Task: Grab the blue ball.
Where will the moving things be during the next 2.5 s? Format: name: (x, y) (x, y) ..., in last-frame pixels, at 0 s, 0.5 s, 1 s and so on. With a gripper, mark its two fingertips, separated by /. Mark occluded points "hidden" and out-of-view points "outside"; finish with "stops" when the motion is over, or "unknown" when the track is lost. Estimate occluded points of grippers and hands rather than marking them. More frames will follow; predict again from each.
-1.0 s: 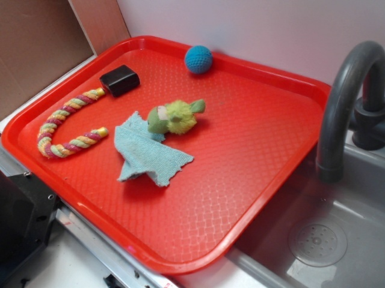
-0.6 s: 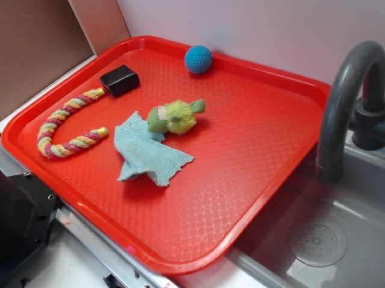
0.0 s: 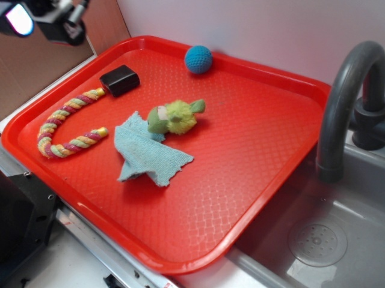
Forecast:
robot's right gripper: (41, 33)/(81, 38) (95, 53)/(134, 59) (140, 55)/(178, 62) (171, 46)/(206, 52) (191, 55)/(223, 63) (201, 61)/(223, 66)

